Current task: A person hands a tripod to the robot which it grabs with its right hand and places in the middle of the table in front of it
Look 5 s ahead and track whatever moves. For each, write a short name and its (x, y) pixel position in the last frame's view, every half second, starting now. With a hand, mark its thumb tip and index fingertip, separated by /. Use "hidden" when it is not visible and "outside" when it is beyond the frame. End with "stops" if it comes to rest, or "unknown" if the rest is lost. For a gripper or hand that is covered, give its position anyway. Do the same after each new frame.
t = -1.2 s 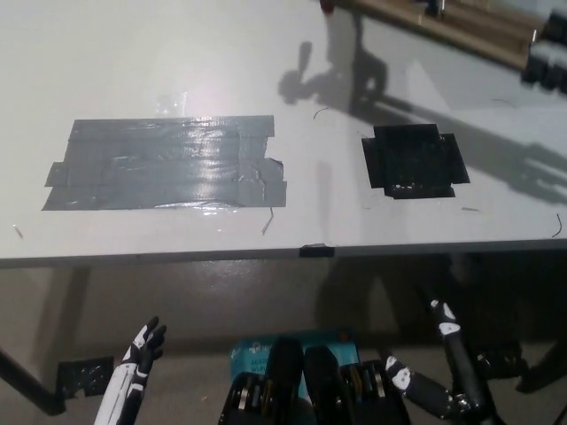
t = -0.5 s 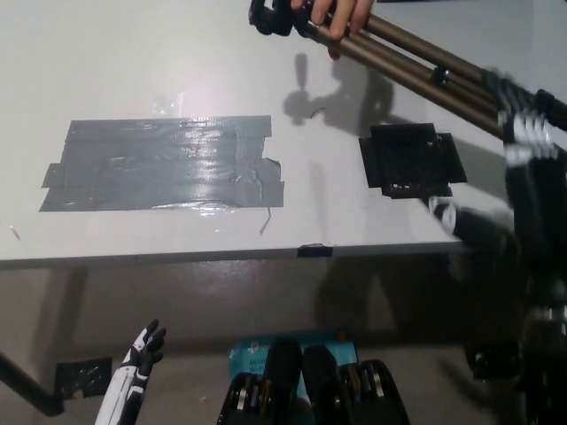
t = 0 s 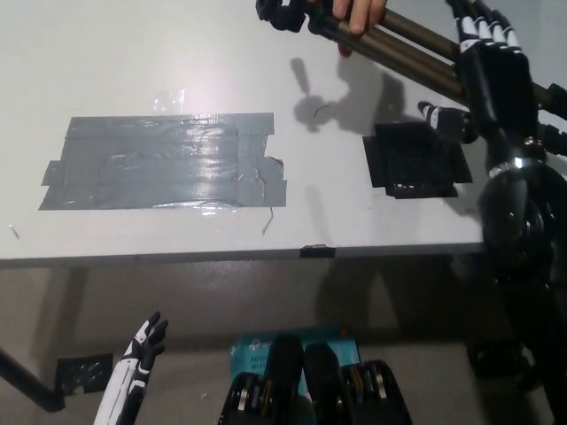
folded bronze and black tripod: (423, 58) (425, 65) (426, 86) (423, 88) (399, 117) (390, 150) (385, 156) (387, 159) stops
left robot hand: (151, 345)/(159, 313) (152, 339)/(160, 304) (154, 336)/(162, 302) (169, 338)/(166, 303) (171, 343)/(166, 307) (176, 347)/(168, 311) (179, 351)/(168, 313) (180, 353)/(168, 316) (173, 354)/(168, 319) (169, 353)/(170, 320) (168, 346)/(172, 313)
right robot hand: (419, 104)/(446, 0) (410, 96)/(425, 4) (410, 109)/(416, 40) (411, 108)/(414, 47) (388, 139)/(373, 77) (374, 170)/(358, 95) (359, 184)/(338, 105) (365, 183)/(341, 95) (390, 225)/(382, 124) (396, 327)/(417, 230) (399, 360)/(421, 285)
human hand: (345, 55)/(374, 24) (345, 61)/(375, 30) (348, 83)/(378, 61) outside outside outside outside outside outside outside outside

